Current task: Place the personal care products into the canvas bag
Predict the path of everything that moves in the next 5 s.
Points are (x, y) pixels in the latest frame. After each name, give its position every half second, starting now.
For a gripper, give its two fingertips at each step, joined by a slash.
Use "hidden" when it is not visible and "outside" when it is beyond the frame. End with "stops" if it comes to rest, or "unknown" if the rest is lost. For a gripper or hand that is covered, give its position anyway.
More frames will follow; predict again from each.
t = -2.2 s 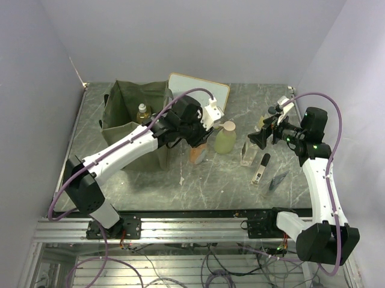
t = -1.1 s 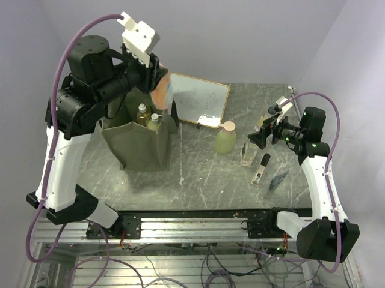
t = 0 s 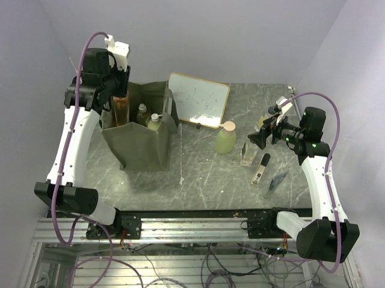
orange bottle with pink cap: (121, 110) (124, 114) (126, 116) (128, 118) (129, 121) hidden hidden hidden (130, 122) stops
robot's left gripper: (120, 83)/(128, 86) (124, 88)/(131, 91) (123, 89)/(130, 91) (125, 92)/(132, 94) (128, 98)/(134, 101) (130, 104)/(136, 107) (131, 105)/(137, 107) (129, 104)/(139, 108) (124, 95)/(141, 101) (117, 83)/(137, 91) (113, 87)/(134, 94)
robot's right gripper: (249, 135)/(263, 122) (248, 135)/(263, 122) (248, 135)/(263, 121) (248, 135)/(263, 121) (248, 135)/(263, 122) (248, 136)/(262, 122) (248, 136)/(262, 122) (248, 136)/(262, 122) (248, 136)/(262, 122) (250, 136)/(265, 122) (256, 133)/(273, 120)

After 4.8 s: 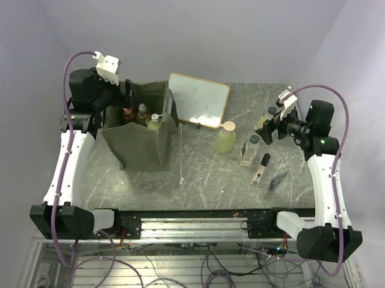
clear square bottle with black label: (250, 151) (250, 151) (250, 151) (250, 151) (249, 151) (249, 151) (246, 151) (243, 152) (241, 155) (238, 153) (237, 152)
robot's left gripper: (113, 85)/(135, 93) (111, 88)/(133, 96) (111, 92)/(133, 100) (112, 93)/(133, 101) (113, 95)/(134, 103) (116, 94)/(136, 103) (125, 104)/(142, 118) (145, 116)/(155, 136) (160, 130)/(164, 142) (165, 138)/(165, 138) (169, 138)/(169, 138)
robot's right gripper: (256, 130)/(273, 116) (244, 144)/(259, 129) (249, 151)/(259, 132) (254, 152)/(260, 132) (252, 153)/(254, 133) (250, 153)/(251, 137) (248, 152)/(250, 137) (243, 153)/(247, 138) (243, 156)/(247, 141) (239, 156)/(243, 140) (238, 153)/(242, 137)

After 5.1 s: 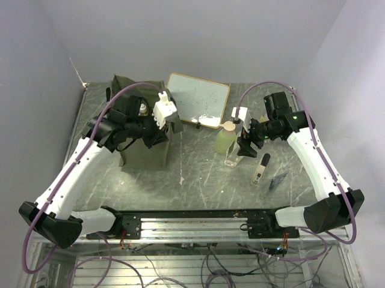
clear square bottle with black label: (236, 152) (223, 137) (202, 117) (179, 88) (158, 95) (152, 117) (155, 125) (156, 131) (156, 132) (157, 126) (159, 103)
robot's left gripper: (169, 139)/(169, 139) (165, 135)/(169, 143) (152, 122)/(161, 137) (129, 109)/(142, 120) (123, 112)/(136, 121) (118, 116)/(132, 124) (122, 121)/(134, 130) (129, 126)/(140, 139) (129, 126)/(138, 142) (130, 122)/(140, 138) (123, 103)/(137, 117)
robot's right gripper: (238, 153)/(241, 137) (230, 147)/(233, 129) (203, 123)/(207, 103) (181, 87)/(189, 66) (154, 97)/(161, 79) (147, 115)/(152, 98) (151, 123)/(155, 106) (152, 130)/(156, 114) (151, 131)/(155, 115) (151, 129)/(155, 112) (155, 108)/(161, 88)

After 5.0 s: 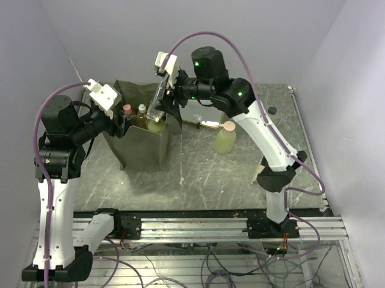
clear square bottle with black label: (159, 101) (180, 105) (194, 142) (200, 155) stops
robot's left gripper: (122, 102)/(137, 115) (124, 94)/(140, 106) (126, 88)/(144, 103) (134, 88)/(152, 103) (145, 91)/(162, 107) (147, 98)/(163, 115) (152, 100)/(168, 117) (182, 110)/(195, 128) (202, 130)/(210, 151) (198, 129)/(194, 150) (202, 140)/(194, 158)
robot's right gripper: (156, 106)/(162, 86) (177, 106)/(185, 83) (191, 147)/(195, 130) (194, 155)/(202, 140) (194, 158)/(203, 144) (194, 157)/(203, 144) (190, 154)/(201, 137) (230, 114)/(247, 101) (250, 115)/(269, 102) (244, 128)/(260, 113) (245, 132)/(260, 116)

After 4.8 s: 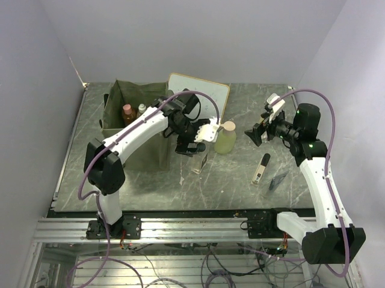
clear square bottle with black label: (200, 158) (200, 158) (200, 158) (203, 154) (200, 134) (164, 101) (139, 103) (137, 115) (139, 122) hidden hidden
robot's left gripper: (200, 138)/(193, 157) (206, 144)/(197, 161) (208, 147)/(200, 161) (204, 145)/(200, 162) (197, 116)/(203, 135) (147, 80)/(166, 94) (117, 86)/(139, 93) (124, 104)/(144, 110) (125, 109)/(144, 114) (121, 114)/(140, 116) (124, 117)/(141, 119)

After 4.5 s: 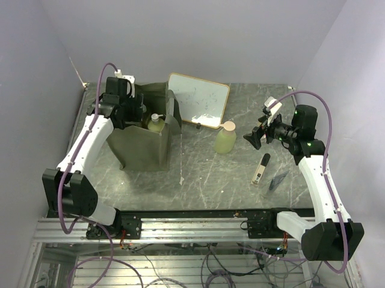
robot's left gripper: (121, 114)/(140, 116) (124, 118)/(141, 119) (126, 124)/(143, 126) (127, 123)/(144, 125) (127, 124)/(144, 126) (128, 124)/(144, 126) (124, 111)/(144, 114) (121, 100)/(142, 104) (124, 89)/(145, 96) (126, 90)/(148, 99) (128, 92)/(149, 101)
robot's right gripper: (244, 136)/(258, 120) (244, 136)/(258, 120) (244, 136)/(257, 120) (244, 136)/(257, 120) (244, 136)/(257, 120) (244, 136)/(257, 120) (244, 136)/(257, 120) (245, 134)/(259, 119) (260, 119)/(282, 112) (265, 119)/(286, 114) (264, 123)/(281, 117)

